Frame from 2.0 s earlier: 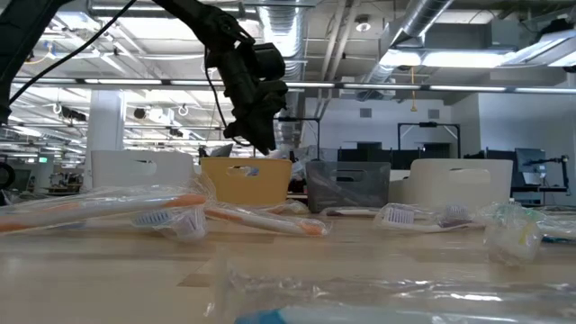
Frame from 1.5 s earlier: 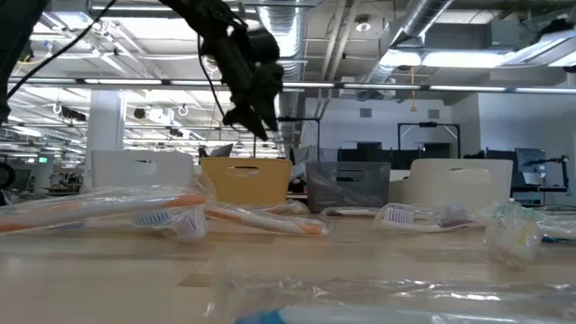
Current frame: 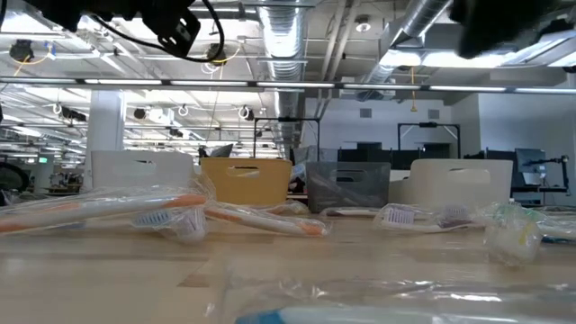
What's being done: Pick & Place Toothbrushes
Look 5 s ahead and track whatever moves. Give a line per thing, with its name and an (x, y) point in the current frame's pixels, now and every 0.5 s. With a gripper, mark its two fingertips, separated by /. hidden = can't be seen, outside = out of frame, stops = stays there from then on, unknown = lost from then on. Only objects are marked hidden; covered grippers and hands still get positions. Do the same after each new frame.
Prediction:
wrapped green toothbrush: (542, 222) (542, 222) (542, 222) (542, 222) (545, 222) (556, 217) (548, 207) (543, 200) (543, 198) (542, 197) (539, 187)
wrapped orange toothbrush: (514, 235) (514, 235) (514, 235) (514, 235) (515, 235) (514, 237) (484, 234) (466, 232) stops
robot's left gripper: outside outside outside outside outside outside outside (197, 15)/outside stops
robot's right gripper: outside/(468, 59) outside/(559, 133) outside/(538, 133) outside/(540, 229) outside/(549, 246) outside/(574, 260) (543, 238)/(541, 238) (547, 231)/(544, 231) (538, 229)/(535, 229) (537, 228)/(532, 228) (533, 227)/(530, 227)

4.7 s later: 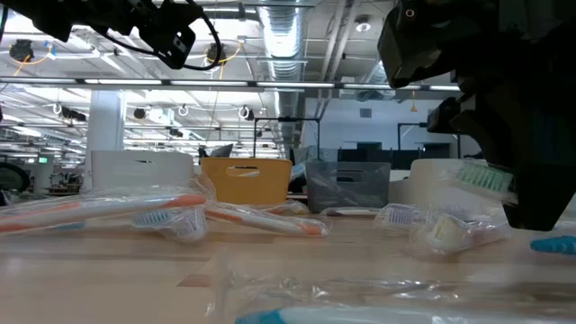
wrapped green toothbrush: (542, 196) (537, 180) (536, 111) (456, 17) (296, 12) (247, 14) (237, 14) (235, 13) (232, 13) (231, 13) (236, 38)
robot's left gripper: (198, 11)/outside (198, 11)/outside (203, 16)/outside outside outside outside outside outside outside outside (240, 1)/outside
robot's right gripper: (537, 228)/(527, 227) (534, 227)/(529, 227) (521, 135)/(520, 136) outside outside outside outside outside outside outside outside

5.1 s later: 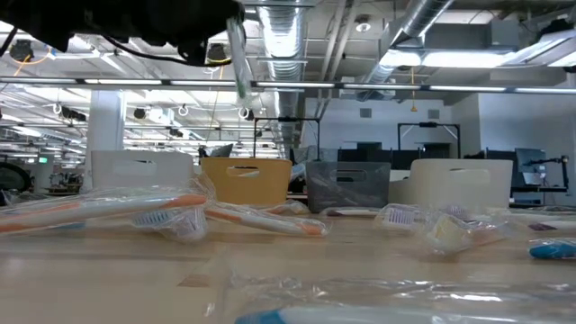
wrapped green toothbrush: (237, 45) (219, 43) (191, 71) (174, 124) (169, 150) hidden hidden hidden hidden hidden hidden
robot's left gripper: (241, 15)/(239, 12) (227, 38)/(227, 35) (193, 71)/(194, 69) (180, 128)/(181, 127) (170, 159)/(172, 158) (165, 166)/(171, 164) (167, 153)/(174, 150) (195, 92)/(200, 83) (197, 95)/(199, 84) (204, 68)/(202, 53) (198, 20)/outside
robot's right gripper: outside outside outside outside outside outside outside (456, 25)/(450, 28) (466, 8)/(432, 28) (472, 38)/(424, 51) (520, 172)/(451, 155)

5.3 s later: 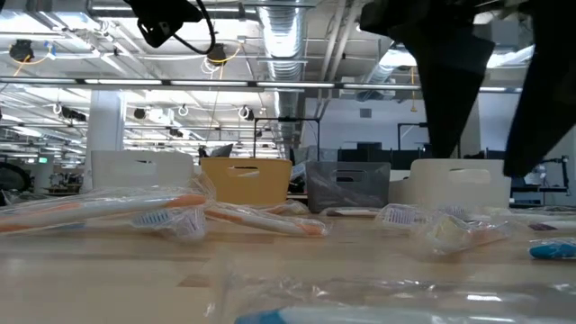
wrapped orange toothbrush: (468, 232) (468, 232) (468, 232) (481, 234) (501, 201) (504, 114) (505, 47) (495, 72) (464, 116) (448, 145) (447, 172)
robot's left gripper: (200, 18)/outside (202, 35)/(195, 16) (205, 29)/(197, 8) (213, 12)/outside (208, 6)/outside (209, 7)/outside (209, 28)/(196, 7) (215, 45)/(203, 25) (211, 37)/(198, 15) (214, 34)/(201, 12) (214, 31)/(201, 8)
robot's right gripper: (504, 172)/(441, 156) (488, 208)/(429, 188) (479, 236)/(423, 214) (470, 258)/(426, 241) (444, 240)/(436, 237) (412, 116)/(408, 115) (420, 14)/(420, 15) (438, 52)/(440, 52) (413, 83)/(415, 83) (398, 131)/(400, 132) (405, 159)/(406, 159)

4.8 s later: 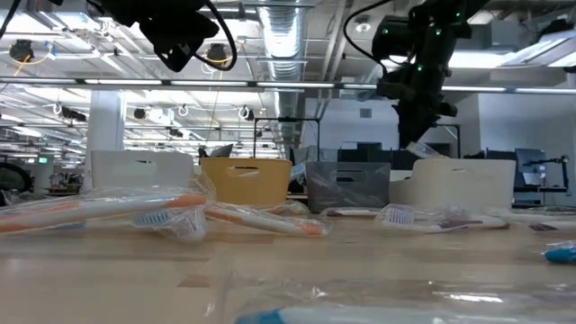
wrapped orange toothbrush: (446, 164) (447, 181) hidden hidden hidden hidden hidden hidden hidden hidden hidden
wrapped purple toothbrush: (445, 221) (448, 221) (448, 221) (448, 221) (448, 221) (448, 221) (448, 202) (449, 153) (450, 105) (412, 42) (353, 50)
robot's right gripper: (404, 148)/(406, 149) (402, 171)/(404, 171) (404, 169)/(416, 169) (393, 96)/(399, 105) (422, 49)/(412, 66) (432, 113)/(414, 123) (425, 228)/(408, 224) (409, 238)/(404, 236) (415, 181)/(415, 181) (353, 49)/(353, 49) (313, 42)/(313, 42)

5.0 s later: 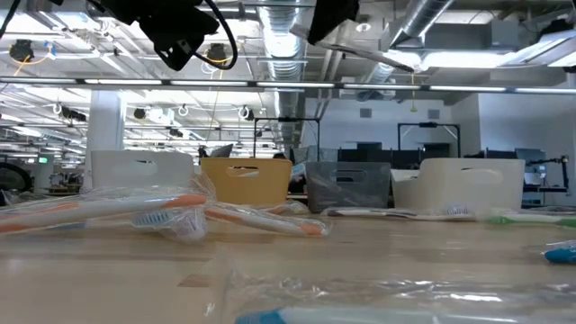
wrapped purple toothbrush: (353, 50) (353, 92) (342, 123) (336, 148) (344, 165) (353, 178) hidden hidden hidden hidden hidden
robot's left gripper: (214, 27)/(201, 3) (215, 25)/(202, 1) (219, 20)/outside (222, 15)/outside (223, 11)/outside (224, 9)/outside (226, 6)/outside outside outside outside (99, 133)/(70, 124)
robot's right gripper: (313, 42)/(313, 42) (318, 79)/(318, 79) (306, 112)/(306, 112) (313, 137)/(313, 137) (323, 160)/(323, 160) (327, 168)/(331, 169) (318, 140)/(325, 143) (340, 31)/(341, 41) outside outside outside/(330, 13)

